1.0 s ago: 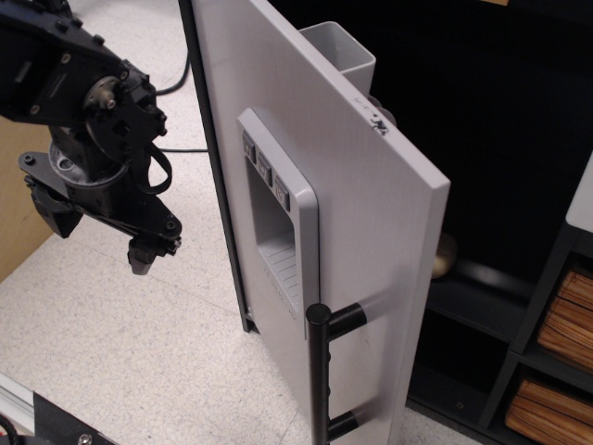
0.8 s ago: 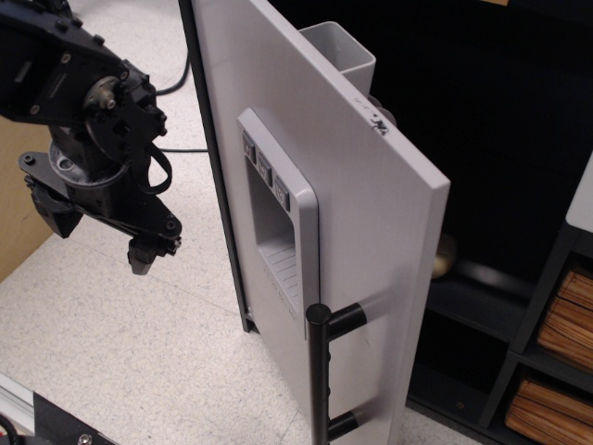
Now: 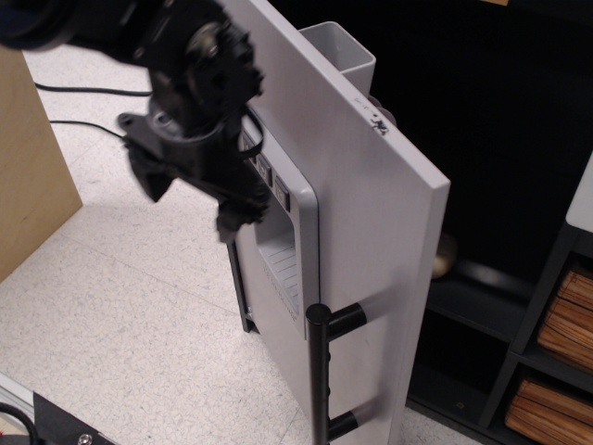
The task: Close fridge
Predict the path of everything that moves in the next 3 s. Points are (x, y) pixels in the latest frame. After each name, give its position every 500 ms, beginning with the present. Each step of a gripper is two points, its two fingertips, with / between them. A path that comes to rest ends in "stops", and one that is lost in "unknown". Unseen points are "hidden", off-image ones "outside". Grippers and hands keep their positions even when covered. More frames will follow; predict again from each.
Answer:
grey toy fridge door: (317, 213) (324, 212) (357, 208) (380, 194) (386, 184) stops
black robot gripper: (155, 201)/(226, 242) (222, 201)/(287, 246) (275, 203)/(341, 244) (326, 185)/(391, 224) (360, 172)/(426, 203) (356, 179)/(421, 211) (292, 227)/(357, 267)

